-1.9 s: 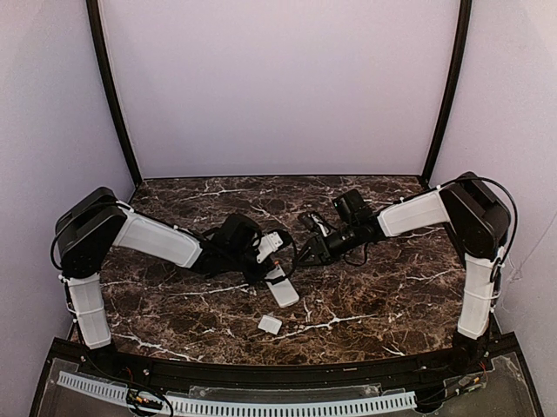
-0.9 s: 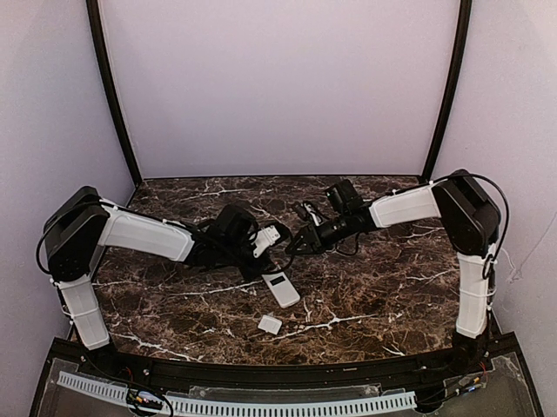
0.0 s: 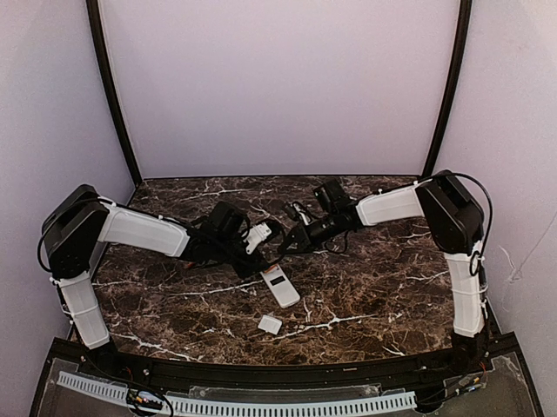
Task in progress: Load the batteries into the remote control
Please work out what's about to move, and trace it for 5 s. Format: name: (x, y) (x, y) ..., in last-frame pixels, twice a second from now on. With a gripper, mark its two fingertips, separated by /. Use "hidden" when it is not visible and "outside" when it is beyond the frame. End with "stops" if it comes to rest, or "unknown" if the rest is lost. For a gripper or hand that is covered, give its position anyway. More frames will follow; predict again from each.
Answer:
robot's left gripper: (262, 258)/(268, 268) (262, 263)/(268, 272) (262, 265)/(268, 274) (263, 264)/(269, 273) (266, 251)/(273, 259) (241, 226)/(254, 233) (231, 223)/(247, 229) (232, 224)/(247, 229) (242, 232)/(252, 236) (256, 243)/(265, 247) (265, 256)/(269, 258)
robot's right gripper: (279, 252)/(282, 252) (277, 258)/(279, 258) (276, 260)/(277, 260) (276, 260)/(280, 260) (290, 265)/(299, 264) (277, 292)/(297, 277) (277, 300)/(295, 278) (283, 299)/(301, 275) (289, 303)/(303, 279) stops

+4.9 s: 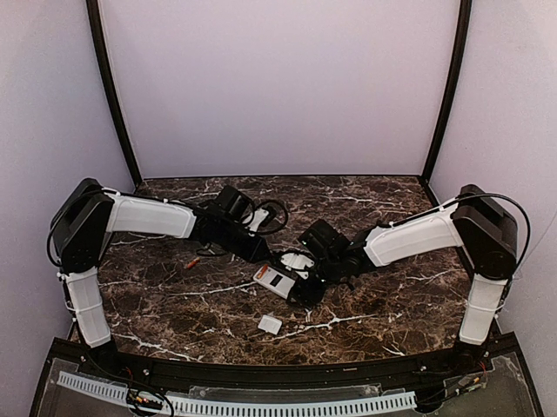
robot's right gripper: (288, 302)/(300, 280) (289, 302)/(299, 281) (289, 302)/(298, 283) (288, 300)/(297, 284) (285, 303)/(297, 281) (282, 302)/(294, 279) (281, 302)/(293, 276) (281, 297)/(290, 277) stops

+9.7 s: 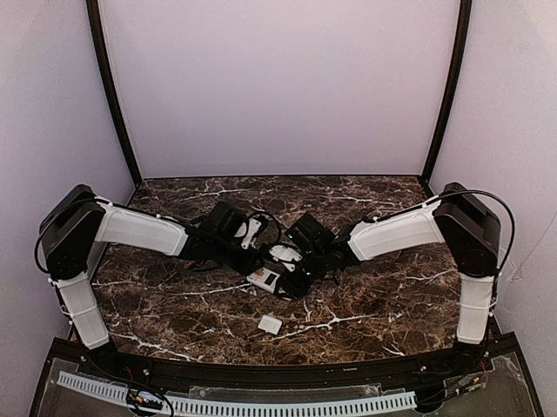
robot's left gripper: (254, 259)/(264, 264) (232, 246)/(248, 247) (243, 265)/(257, 265) (250, 263)/(262, 262) (251, 267)/(261, 266) (257, 264)/(261, 263) (261, 259)/(263, 259) (256, 262)/(264, 264) (246, 268)/(257, 272) (245, 270)/(255, 274) (245, 275)/(254, 279)

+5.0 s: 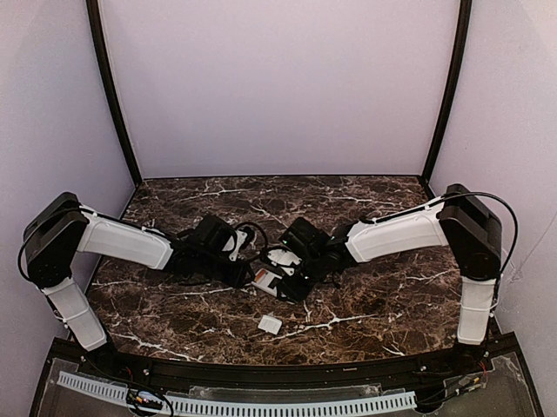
orange battery: (259, 275) (259, 275) (259, 275) (260, 275) (260, 275) hidden hidden hidden hidden (233, 216) (239, 208)
robot's left gripper: (245, 274)/(255, 278) (245, 277)/(254, 281) (247, 276)/(256, 279) (249, 276)/(258, 279) (251, 275)/(259, 278) (250, 267)/(258, 271) (242, 256)/(251, 260) (222, 227)/(236, 233) (215, 242)/(228, 249) (212, 220)/(231, 227) (228, 194)/(246, 198)

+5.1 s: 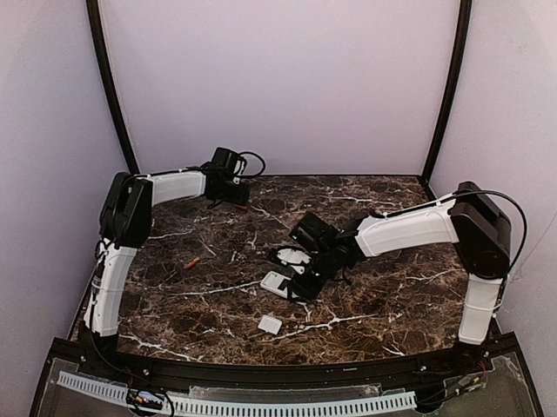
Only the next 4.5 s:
white remote control: (284, 288) (285, 282) (287, 283) (287, 285) (285, 285) (285, 283) (286, 278) (286, 274) (285, 277) (282, 283)
orange battery: (240, 207) (243, 204) (232, 223) (220, 245) (207, 267) hidden hidden hidden hidden hidden
robot's left gripper: (230, 193)/(248, 197) (232, 195)/(245, 197) (227, 207)/(238, 209) (209, 200)/(230, 210) (208, 244)/(221, 261) (193, 252)/(200, 275) (184, 286)/(187, 311) (180, 304)/(180, 321) (186, 310)/(186, 313) (219, 260)/(221, 264)
robot's right gripper: (290, 298)/(300, 284) (292, 292)/(302, 278) (293, 294)/(304, 279) (293, 295)/(303, 281) (292, 296)/(302, 283) (285, 291)/(295, 277) (283, 290)/(293, 276) (290, 284)/(301, 272) (290, 286)/(301, 274) (288, 294)/(298, 281)

